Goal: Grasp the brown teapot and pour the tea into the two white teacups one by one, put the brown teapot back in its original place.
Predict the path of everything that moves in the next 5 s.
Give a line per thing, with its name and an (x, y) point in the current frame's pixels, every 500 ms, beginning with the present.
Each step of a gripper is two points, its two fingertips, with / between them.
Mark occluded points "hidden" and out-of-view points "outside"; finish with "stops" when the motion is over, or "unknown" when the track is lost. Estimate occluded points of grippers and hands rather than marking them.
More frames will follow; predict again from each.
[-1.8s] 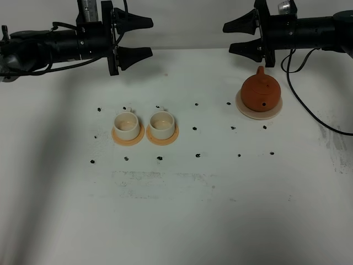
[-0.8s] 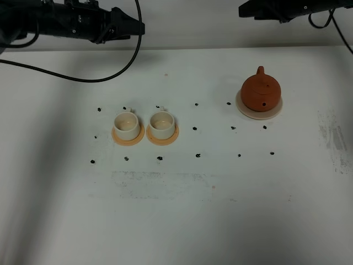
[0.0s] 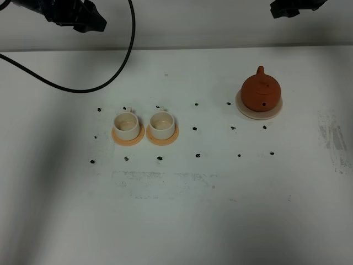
left gripper: (105, 26)/(85, 29) (95, 30)/(92, 21) (87, 34)/(94, 20) (73, 53)/(77, 41) (34, 80)/(23, 76) outside outside outside outside outside outside
right gripper: (287, 14)/(272, 13) outside outside outside outside (351, 14)/(329, 8) (312, 29)/(291, 24) (266, 43)/(247, 38) (248, 49)/(229, 45) (241, 48)/(222, 43) (243, 54)/(224, 50)

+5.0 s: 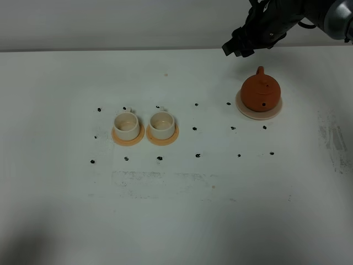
right gripper: (243, 55)/(224, 51) (245, 57)/(226, 53) (247, 56)/(229, 51) (256, 52)/(238, 44) (257, 59)/(240, 53) (257, 66)/(241, 62) (261, 69)/(244, 64) (265, 70)/(248, 65) stops

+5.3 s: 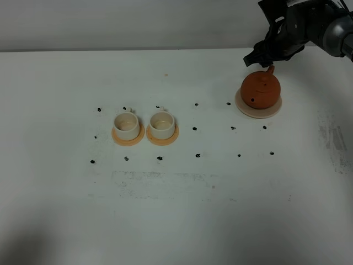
right gripper: (263, 66)/(245, 62) (267, 67)/(250, 64) (272, 71)/(254, 69) (274, 73)/(256, 72) (273, 74)/(256, 73) (277, 74)/(260, 73) (280, 73)/(262, 73) (278, 70)/(261, 69) (282, 58)/(263, 58) (293, 38)/(283, 50) (300, 28)/(309, 57)

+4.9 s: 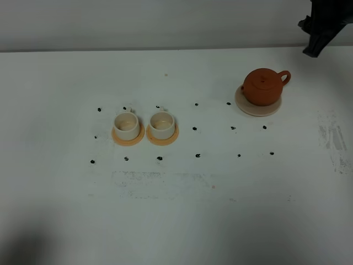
right gripper: (302, 26)/(311, 55) (296, 36)/(303, 64) (307, 42)/(306, 67) (303, 55)/(302, 77) (297, 65)/(297, 86) (289, 73)/(292, 93) (288, 75)/(293, 96) (288, 79)/(294, 99) (287, 83)/(295, 101) stops

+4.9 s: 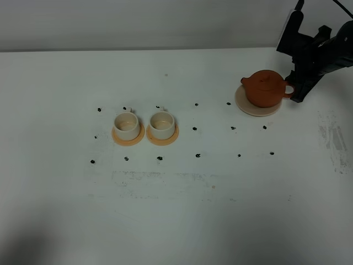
right gripper: (287, 81)/(296, 100) (292, 83)/(300, 102) (296, 86)/(305, 104) (298, 90)/(308, 107) (295, 96)/(306, 109) (304, 83)/(312, 98) (297, 79)/(295, 85) (290, 76)/(279, 72) (286, 84)/(275, 81) (285, 91)/(274, 87) (284, 100)/(274, 96)

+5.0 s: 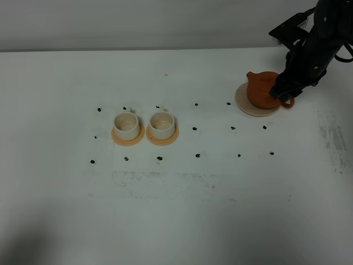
brown teapot: (268, 91) (268, 91) (268, 91) (268, 90) (267, 84) (270, 63) (258, 71) (238, 86) (217, 102) (199, 116) (197, 113)
right gripper: (284, 100)/(274, 96) (283, 103)/(272, 99) (281, 101)/(274, 102) (281, 100)/(276, 102) (281, 96)/(275, 98) (285, 79)/(279, 86) (276, 90)/(269, 101) (258, 103)/(252, 114) (239, 116)/(235, 126) (223, 128)/(220, 137) (223, 123)/(222, 132)

